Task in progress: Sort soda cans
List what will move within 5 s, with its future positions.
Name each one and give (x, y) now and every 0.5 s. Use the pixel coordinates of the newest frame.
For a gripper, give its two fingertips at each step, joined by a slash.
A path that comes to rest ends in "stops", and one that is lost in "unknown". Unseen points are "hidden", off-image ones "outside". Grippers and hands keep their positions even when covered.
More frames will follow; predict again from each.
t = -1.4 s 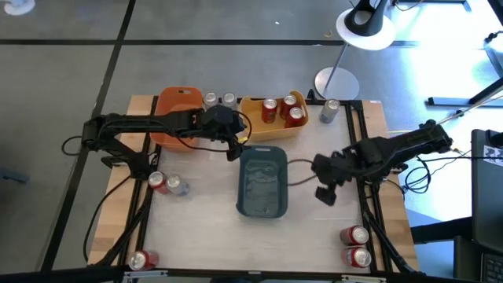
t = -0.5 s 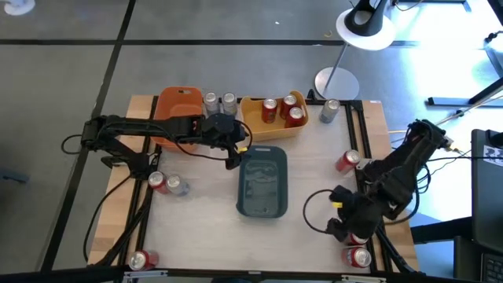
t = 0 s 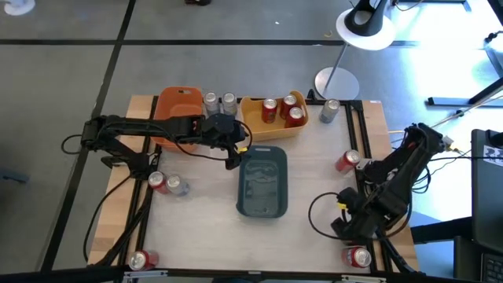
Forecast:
red soda can: hidden hidden hidden (348, 233) (329, 220) (305, 190) (284, 166) (272, 158) (273, 149) (278, 131) (281, 115)
robot's left gripper: (248, 136)/(251, 156) (248, 136)/(251, 156) (248, 136)/(251, 156) (248, 136)/(251, 156) (248, 136)/(251, 156) (249, 136)/(252, 155) (257, 137)/(259, 150) (260, 154)/(260, 155) (262, 152)/(262, 152) (246, 141)/(246, 141) (242, 143)/(242, 144)
robot's right gripper: (341, 228)/(359, 217) (346, 238)/(363, 226) (349, 243)/(366, 231) (352, 241)/(364, 232) (331, 228)/(342, 218) (312, 197)/(322, 185) (287, 171)/(294, 157) (276, 164)/(281, 149) (272, 154)/(277, 139) (276, 131)/(284, 118) (277, 111)/(287, 100)

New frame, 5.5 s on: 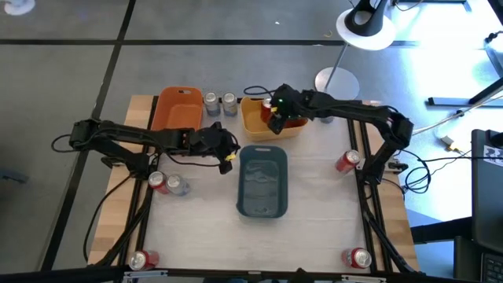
robot's right gripper: (272, 119)/(280, 109) (270, 124)/(279, 113) (269, 118)/(279, 105) (299, 106)/(311, 91) (325, 104)/(340, 94) (327, 106)/(342, 98) (324, 111)/(339, 104) (324, 117)/(336, 112) stops

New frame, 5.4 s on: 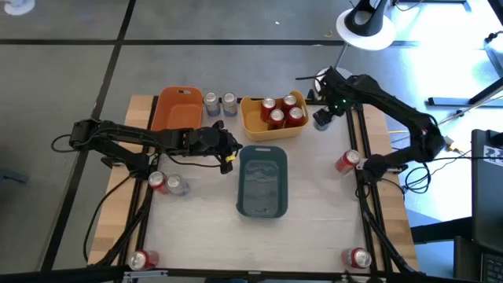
silver and blue soda can: (323, 119) (300, 127) (273, 156) (269, 165) stops
robot's left gripper: (242, 146)/(242, 146) (242, 146)/(242, 146) (242, 146)/(242, 146) (242, 146)/(242, 146) (243, 145)/(243, 145) (236, 119)/(241, 130) (218, 73)/(227, 82) (225, 84)/(231, 93) (230, 89)/(236, 98) (228, 89)/(236, 99) (228, 94)/(236, 104)
robot's right gripper: (322, 120)/(333, 113) (300, 130)/(308, 120) (276, 161)/(280, 148) (272, 167)/(275, 154) (271, 171)/(276, 153) (275, 158)/(281, 139) (268, 151)/(274, 132) (266, 153)/(270, 133) stops

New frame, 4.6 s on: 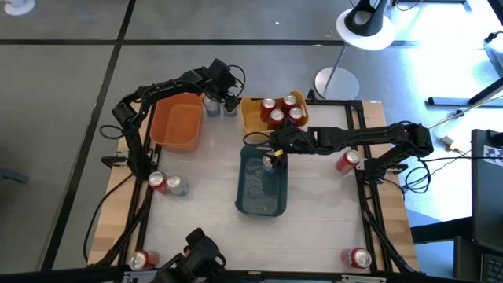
silver and blue soda can: (229, 105) (229, 105) (229, 105) (229, 105) (229, 105) (229, 105) (229, 105) (229, 105) (228, 101) (228, 100) (243, 134)
robot's left gripper: (228, 92)/(236, 102) (228, 94)/(236, 104) (229, 93)/(237, 102) (227, 92)/(235, 102) (228, 94)/(237, 103) (228, 94)/(237, 102) (227, 92)/(238, 104) (226, 96)/(237, 106) (225, 94)/(233, 103) (222, 88)/(230, 99) (240, 130)/(244, 144)
robot's right gripper: (265, 155)/(271, 135) (265, 154)/(270, 135) (265, 154)/(270, 135) (264, 152)/(270, 133) (264, 153)/(270, 134) (264, 153)/(270, 134) (265, 154)/(271, 134) (265, 154)/(271, 135) (271, 150)/(276, 130) (272, 154)/(276, 134) (274, 176)/(275, 155)

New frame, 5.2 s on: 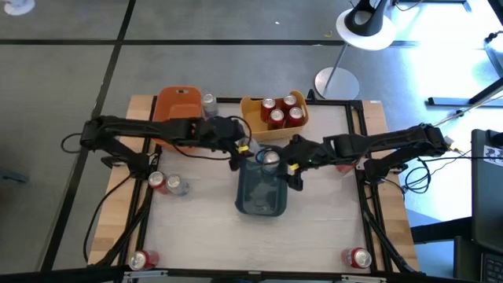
silver and blue soda can: (249, 147) (251, 158) stops
silver and blue soda can: (210, 105) (210, 105) (210, 105) (210, 105) (210, 105) (210, 105) (210, 106) (213, 110) (220, 120) (231, 139) (241, 155)
robot's left gripper: (249, 139)/(253, 152) (251, 150)/(255, 163) (251, 151)/(256, 166) (244, 136)/(250, 152) (203, 88)/(216, 101) (200, 93)/(213, 102) (206, 93)/(218, 102) (209, 100)/(219, 108) (219, 104)/(226, 115) (227, 124)/(231, 138) (239, 143)/(238, 160)
robot's right gripper: (277, 177)/(280, 156) (278, 184)/(280, 163) (278, 185)/(279, 163) (278, 186)/(280, 165) (277, 182)/(280, 161) (274, 180)/(278, 160) (274, 180)/(278, 160) (274, 180)/(278, 160) (274, 180)/(279, 160) (269, 161)/(272, 153) (252, 162)/(252, 161)

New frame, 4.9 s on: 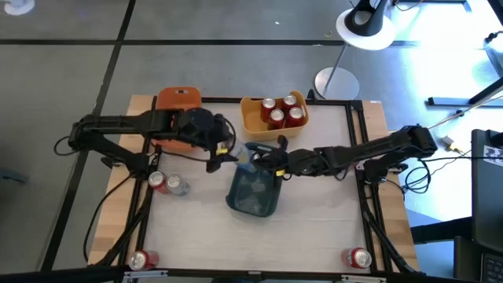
silver and blue soda can: (240, 153) (244, 160) (248, 166) hidden hidden hidden hidden (263, 182) stops
robot's left gripper: (238, 140)/(238, 156) (244, 145)/(243, 161) (251, 156)/(250, 173) (269, 167)/(269, 183) (270, 170)/(271, 185) (270, 169)/(271, 184) (272, 166)/(274, 185) (261, 154)/(264, 173) (218, 148)/(223, 166) (179, 155)/(186, 171) (180, 156)/(187, 171)
robot's right gripper: (254, 162)/(254, 160) (250, 164)/(250, 163) (285, 163)/(285, 162) stops

